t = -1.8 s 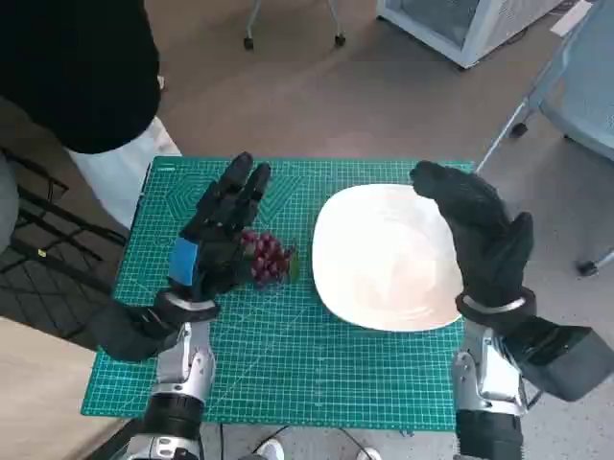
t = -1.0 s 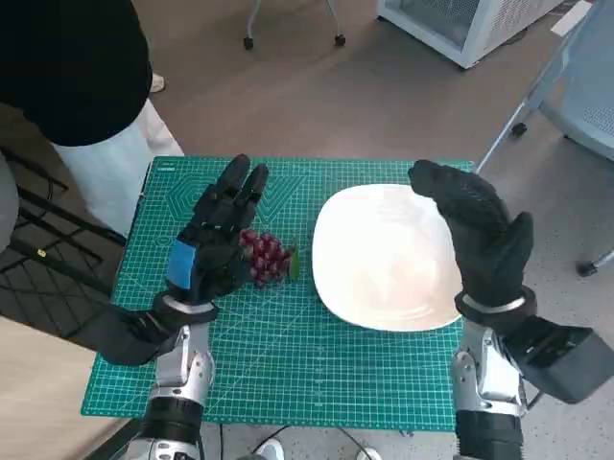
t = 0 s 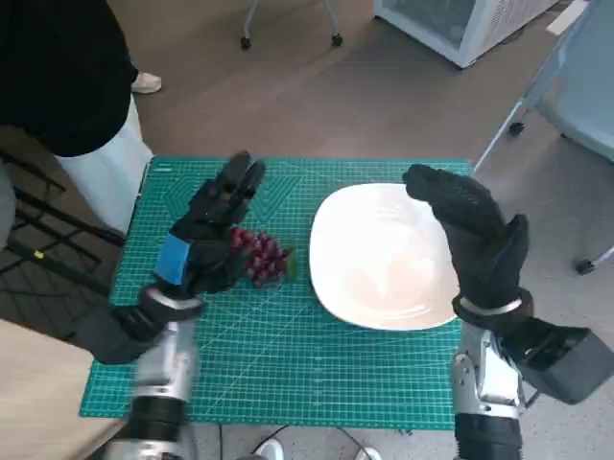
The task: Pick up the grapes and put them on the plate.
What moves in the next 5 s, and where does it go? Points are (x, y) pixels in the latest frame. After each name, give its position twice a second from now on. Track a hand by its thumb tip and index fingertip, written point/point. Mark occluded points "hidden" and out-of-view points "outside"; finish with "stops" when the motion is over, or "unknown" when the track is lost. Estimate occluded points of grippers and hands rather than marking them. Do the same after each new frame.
left robot hand: (247, 253)/(260, 164) (247, 282)/(256, 186) (248, 309)/(252, 208) (255, 299)/(264, 213) (263, 290)/(271, 212) (265, 288)/(275, 214) (267, 286)/(279, 216) (269, 288)/(280, 217) (272, 287)/(282, 217) (269, 279)/(283, 218) (264, 269)/(283, 222)

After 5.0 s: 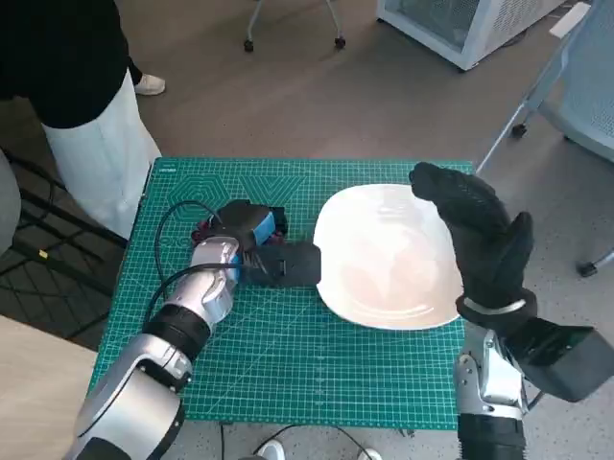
bunch of red grapes: (247, 248) (245, 247) (243, 247) (241, 247) (240, 241) (237, 206) (246, 209) (268, 209) (335, 210) (388, 218) (393, 225)
left robot hand: (264, 269)/(283, 222) (263, 267)/(282, 225) (262, 267)/(281, 226) (261, 267)/(280, 227) (262, 262)/(284, 221) (253, 233)/(281, 186) (262, 236)/(292, 188) (283, 237)/(316, 188) (348, 236)/(389, 189) (398, 239)/(447, 195) (402, 244)/(449, 204)
right robot hand: (525, 215)/(416, 171) (523, 214)/(415, 171) (523, 216)/(416, 171) (523, 217)/(416, 171) (531, 211)/(423, 166) (532, 206)/(424, 159) (532, 207)/(424, 160) (544, 210)/(435, 160) (571, 224)/(456, 165) (591, 240)/(471, 173) (598, 245)/(479, 175)

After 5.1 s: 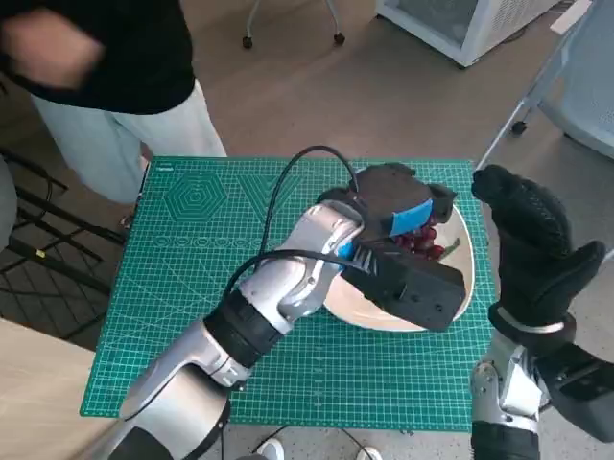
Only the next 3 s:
bunch of red grapes: (393, 226) (382, 228) (378, 245) stops
left robot hand: (403, 245)/(449, 206) (399, 247)/(439, 202) (407, 260)/(439, 190) (377, 253)/(400, 164) (322, 244)/(337, 149) (276, 241)/(281, 153) (276, 236)/(271, 158)
right robot hand: (599, 245)/(480, 175) (592, 244)/(476, 175) (586, 243)/(472, 176) (579, 238)/(466, 174) (571, 232)/(459, 171) (564, 228)/(451, 169) (555, 224)/(443, 169)

